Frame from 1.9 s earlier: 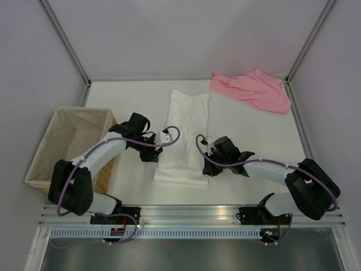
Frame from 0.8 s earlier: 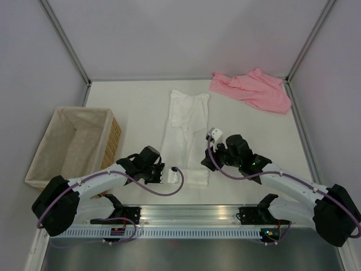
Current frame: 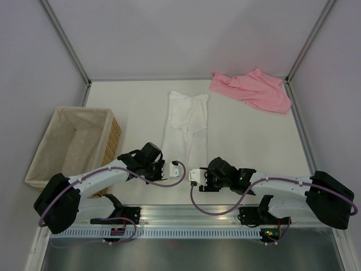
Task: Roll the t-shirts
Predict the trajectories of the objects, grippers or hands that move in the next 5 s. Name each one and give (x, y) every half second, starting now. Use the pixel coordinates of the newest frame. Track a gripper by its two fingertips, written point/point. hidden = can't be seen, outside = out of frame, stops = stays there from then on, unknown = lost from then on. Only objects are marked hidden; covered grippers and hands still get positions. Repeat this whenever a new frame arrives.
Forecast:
robot's left gripper: (161, 178)/(161, 178) (160, 179)/(160, 179) (160, 179)/(160, 179) (160, 179)/(160, 179) (161, 176)/(161, 176) (161, 173)/(161, 173) (157, 175)/(157, 175) (159, 172)/(159, 172) (159, 164)/(160, 166) (158, 150)/(159, 153) (163, 169)/(163, 173)
robot's right gripper: (205, 186)/(205, 176) (204, 190)/(203, 180) (199, 182)/(199, 182) (202, 189)/(202, 189) (203, 181)/(203, 179) (205, 176)/(205, 176) (200, 178)/(200, 178) (203, 172)/(203, 172) (203, 172)/(204, 171) (204, 170)/(205, 169) (204, 168)/(204, 168)

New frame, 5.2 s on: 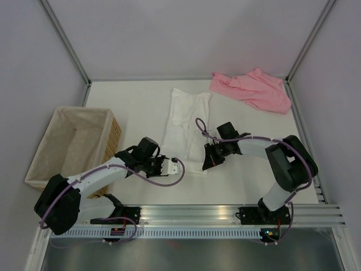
white t-shirt: (186, 133) (186, 133) (186, 133) (186, 132) (187, 131) (186, 133) (186, 133) (185, 134) (183, 143) stops
robot's left gripper: (164, 169)/(163, 174) (163, 163)/(162, 171) (163, 163)/(162, 170) (164, 161)/(164, 165) (166, 162)/(166, 162) (163, 169)/(163, 169) (163, 169)/(163, 169) (162, 170)/(162, 170) (157, 174)/(157, 177) (160, 163)/(159, 176) (159, 176)/(159, 176)
robot's right gripper: (203, 168)/(203, 168) (203, 168)/(203, 168) (204, 168)/(204, 168) (204, 168)/(205, 168) (207, 158)/(212, 154) (204, 177)/(205, 166) (204, 178)/(203, 167) (203, 171)/(203, 171) (204, 182)/(204, 182) (203, 178)/(203, 178) (202, 177)/(202, 177)

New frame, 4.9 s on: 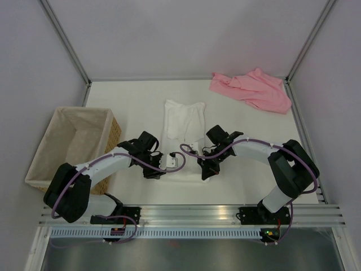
white t-shirt: (183, 143) (182, 141) (181, 139) (181, 138) (181, 137) (181, 136) stops
robot's left gripper: (160, 173)/(159, 178) (158, 172)/(158, 172) (157, 169)/(157, 171) (157, 165)/(157, 165) (156, 141)/(158, 147) (161, 164)/(160, 174) (160, 162)/(159, 166) (157, 156)/(157, 156) (157, 161)/(157, 161) stops
robot's right gripper: (202, 178)/(202, 178) (201, 174)/(201, 174) (202, 165)/(202, 165) (203, 165)/(203, 165) (202, 164)/(202, 164) (202, 163)/(202, 163) (202, 164)/(203, 164) (203, 152)/(211, 138) (191, 172)/(194, 155) (195, 168)/(201, 150) (196, 174)/(198, 157)

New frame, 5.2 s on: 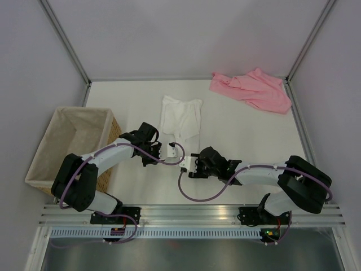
white t-shirt: (179, 134) (176, 146) (176, 147) (177, 147) (177, 146) (177, 145) (177, 144) (177, 144) (178, 146) (178, 150) (178, 152)
robot's left gripper: (157, 163)/(157, 163) (152, 177)/(152, 177) (156, 172)/(156, 172) (154, 166)/(154, 169) (155, 165)/(155, 165) (155, 165)/(155, 165) (155, 161)/(155, 164) (150, 143)/(153, 155) (154, 163)/(155, 168) (153, 173)/(153, 173) (153, 171)/(153, 171)
robot's right gripper: (195, 170)/(196, 160) (194, 177)/(194, 175) (199, 173)/(199, 172) (202, 171)/(204, 168) (204, 167)/(209, 157) (198, 182)/(198, 167) (198, 169)/(198, 169) (196, 172)/(196, 172) (195, 174)/(195, 174) (197, 179)/(197, 179) (199, 177)/(202, 172)

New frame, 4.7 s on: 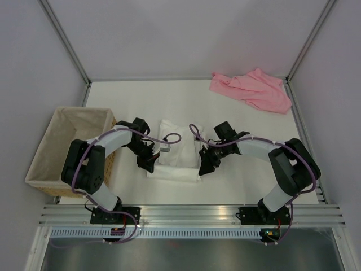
white t-shirt: (178, 152) (178, 152) (177, 154) (177, 152) (177, 150) (177, 148) (178, 147) (179, 144) (177, 146) (175, 151) (174, 155)
robot's left gripper: (153, 172)/(153, 172) (153, 171)/(153, 171) (153, 173)/(153, 173) (153, 169)/(153, 170) (150, 155)/(152, 160) (153, 152)/(154, 164) (155, 156)/(155, 167) (156, 159)/(156, 159) (154, 167)/(154, 167) (154, 166)/(154, 166) (150, 174)/(150, 174)
robot's right gripper: (199, 174)/(201, 170) (196, 174)/(200, 167) (193, 177)/(193, 177) (195, 170)/(195, 170) (195, 166)/(195, 166) (194, 165)/(195, 165) (194, 163)/(194, 163) (200, 149)/(204, 142) (194, 171)/(197, 157) (195, 169)/(195, 167) (193, 178)/(193, 177)

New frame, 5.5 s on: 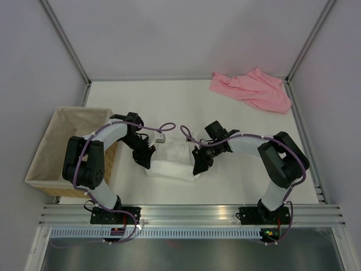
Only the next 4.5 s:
white t-shirt: (173, 160) (174, 159) (174, 157) (174, 154) (174, 152) (176, 151) (178, 150) (175, 155) (172, 158) (170, 165)
robot's left gripper: (149, 165)/(150, 168) (150, 167)/(150, 167) (150, 166)/(150, 166) (148, 154)/(150, 158) (153, 154)/(154, 167) (155, 155)/(154, 170) (157, 158)/(157, 158) (155, 168)/(155, 168) (155, 170)/(155, 170) (153, 173)/(153, 173)
robot's right gripper: (194, 174)/(195, 171) (195, 171)/(200, 165) (193, 169)/(193, 169) (192, 165)/(192, 165) (192, 164)/(192, 164) (193, 164)/(193, 164) (198, 153)/(202, 150) (195, 171)/(196, 159) (190, 178)/(190, 166) (190, 175)/(190, 175)

